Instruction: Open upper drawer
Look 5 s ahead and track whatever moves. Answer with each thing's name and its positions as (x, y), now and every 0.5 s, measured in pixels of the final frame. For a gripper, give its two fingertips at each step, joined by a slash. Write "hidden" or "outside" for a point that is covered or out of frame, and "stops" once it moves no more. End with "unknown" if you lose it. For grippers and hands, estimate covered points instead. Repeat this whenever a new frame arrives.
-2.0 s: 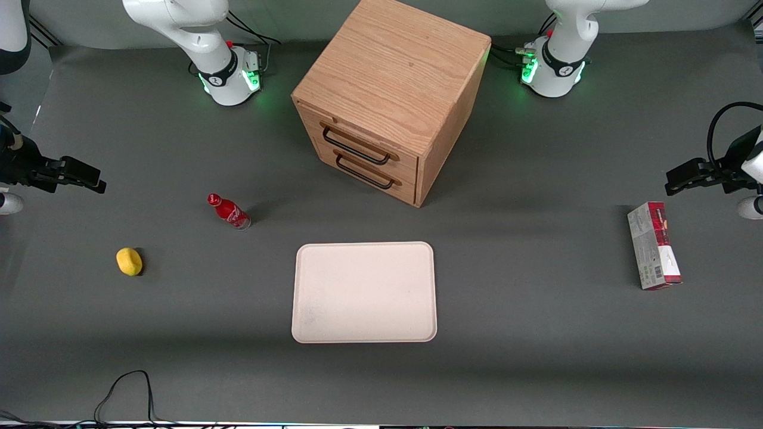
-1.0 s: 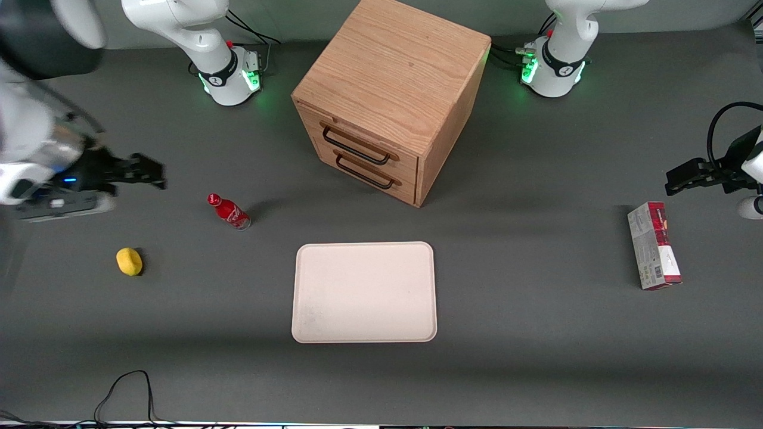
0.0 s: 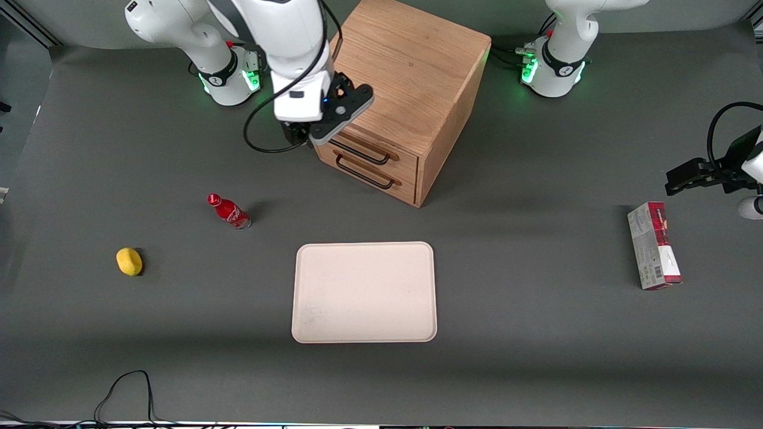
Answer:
wooden upper drawer with black handle: (383, 102) (383, 102) (383, 102) (383, 102) (383, 102) (382, 104) (380, 106) (379, 107) (374, 116) (366, 130) (360, 139)
gripper: (309, 144)/(342, 117) (314, 147)/(341, 113) (318, 151)/(341, 116) (326, 167)/(349, 135) (333, 171)/(354, 140) (332, 176)/(353, 145) (333, 181)/(353, 151) (329, 186)/(350, 156) (319, 197)/(341, 167) (311, 210)/(333, 179) (308, 221)/(330, 190)

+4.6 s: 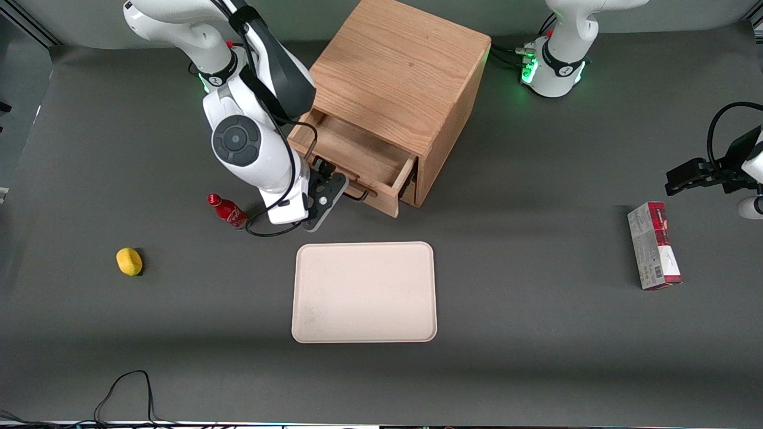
wooden upper drawer with black handle: (364, 133) (359, 141) (355, 149) (350, 156) (346, 163) (341, 172) (336, 182) (332, 187) stops
gripper: (307, 214)/(329, 183) (308, 223)/(331, 192) (303, 230)/(326, 199) (292, 241)/(316, 211) (287, 248)/(312, 218) (281, 257)/(307, 227) (271, 266)/(298, 237) (266, 271)/(293, 243) (246, 263)/(276, 232) (129, 239)/(173, 217) (66, 217)/(116, 211)

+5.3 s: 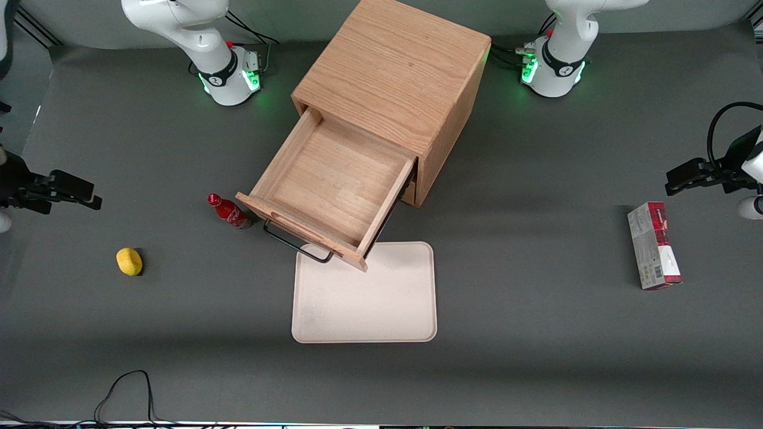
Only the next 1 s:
gripper: (53, 209)/(99, 205) (59, 195)/(106, 192) (57, 195)/(104, 192)

